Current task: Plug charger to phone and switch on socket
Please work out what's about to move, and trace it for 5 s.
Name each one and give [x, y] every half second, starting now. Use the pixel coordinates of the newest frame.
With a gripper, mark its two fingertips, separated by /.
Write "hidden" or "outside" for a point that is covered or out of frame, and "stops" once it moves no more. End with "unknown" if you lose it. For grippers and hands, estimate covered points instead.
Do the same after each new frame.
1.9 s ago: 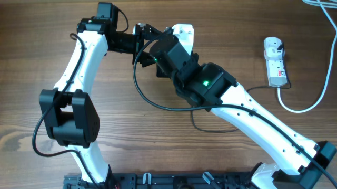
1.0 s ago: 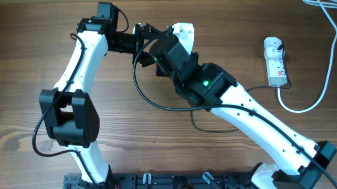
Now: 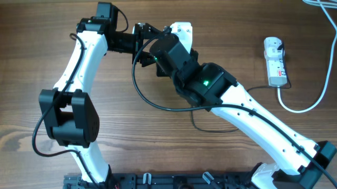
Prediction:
blue Galaxy smartphone: hidden hidden [171, 49] [172, 51] [171, 51] [169, 51] [166, 49] [161, 48] [153, 55] [146, 58] [140, 61]
robot's left gripper: [166, 57]/[169, 38] [165, 61]/[170, 34] [165, 58]/[169, 35] [166, 54]/[169, 39] [167, 52]/[168, 40] [168, 48]/[168, 43] [167, 46]/[167, 45] [162, 47]/[162, 47] [155, 56]/[155, 55] [154, 56]/[154, 56] [151, 57]/[151, 57]
robot's right gripper: [169, 51]/[170, 51] [170, 50]/[171, 50] [175, 47]/[176, 48] [175, 48]/[175, 49] [171, 47]/[171, 48] [170, 48]/[170, 48] [168, 37]/[173, 56] [210, 58]/[239, 75] [204, 69]/[232, 83] [192, 68]/[220, 75] [188, 78]/[209, 82]

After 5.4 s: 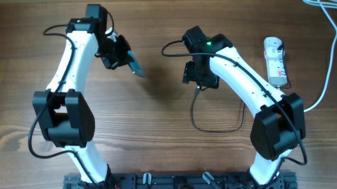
blue Galaxy smartphone: [135, 64] [130, 67] [125, 70] [125, 70] [125, 70] [125, 70] [130, 67] [151, 55] [172, 43] [185, 36] [186, 37]
black charger cable: [243, 109] [243, 109] [243, 109] [243, 109] [243, 109] [243, 109] [241, 108] [233, 107] [225, 106] [219, 105] [218, 103]
robot's left gripper: [133, 61]/[133, 61] [123, 65]/[124, 65] [123, 65]/[123, 65] [123, 65]/[123, 65] [123, 65]/[123, 65] [123, 65]/[123, 65] [123, 65]/[123, 65] [150, 32]/[150, 32] [184, 36]/[184, 36] [187, 38]/[187, 38] [189, 39]/[189, 39]
robot's right gripper: [190, 82]/[208, 85] [190, 87]/[205, 90] [190, 95]/[203, 98] [191, 95]/[201, 99] [194, 96]/[198, 97] [195, 95]/[198, 96] [196, 95]/[197, 96] [190, 89]/[190, 89] [188, 89]/[188, 89] [190, 82]/[190, 82] [188, 79]/[188, 79]

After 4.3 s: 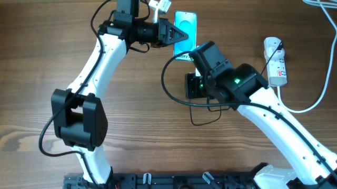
black charger cable: [220, 105] [219, 104] [217, 103] [216, 102] [216, 101] stops
robot's right gripper: [191, 86]/[191, 86] [188, 79]/[188, 79] [185, 82]/[185, 82] [184, 80]/[184, 80] [185, 78]/[185, 78] stops

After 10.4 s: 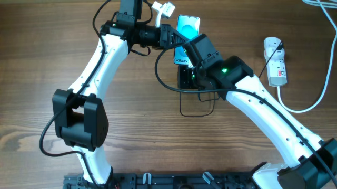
blue Galaxy smartphone: [187, 40] [187, 40] [186, 40] [186, 41] [185, 42] [183, 43] [174, 57] [169, 67] [166, 70] [166, 71] [166, 72]
robot's left gripper: [188, 42]/[188, 42] [188, 42]/[188, 42] [188, 43]/[188, 43] [187, 41]/[187, 41] [186, 43]/[186, 43] [186, 45]/[186, 45] [174, 58]/[174, 58] [170, 68]/[170, 68] [167, 71]/[169, 71] [159, 74]/[166, 72] [148, 76]/[169, 72]
robot's right gripper: [183, 77]/[183, 77] [183, 77]/[184, 77] [184, 77]/[184, 77] [182, 74]/[182, 74] [183, 70]/[184, 69] [183, 66]/[199, 66] [183, 78]/[212, 79] [182, 83]/[211, 84] [182, 83]/[210, 85] [182, 85]/[211, 87] [200, 87]/[229, 89]

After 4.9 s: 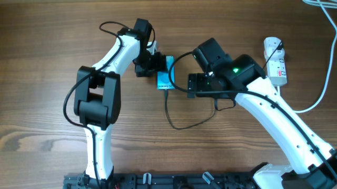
robot's left gripper: [151, 76]/[168, 72] [127, 43]/[155, 38] [124, 42]/[152, 37] stops
robot's right gripper: [193, 89]/[222, 90] [257, 59]/[283, 74] [307, 49]/[323, 73] [296, 56]/[314, 75] [289, 59]/[308, 76] [286, 61]/[304, 77] stops

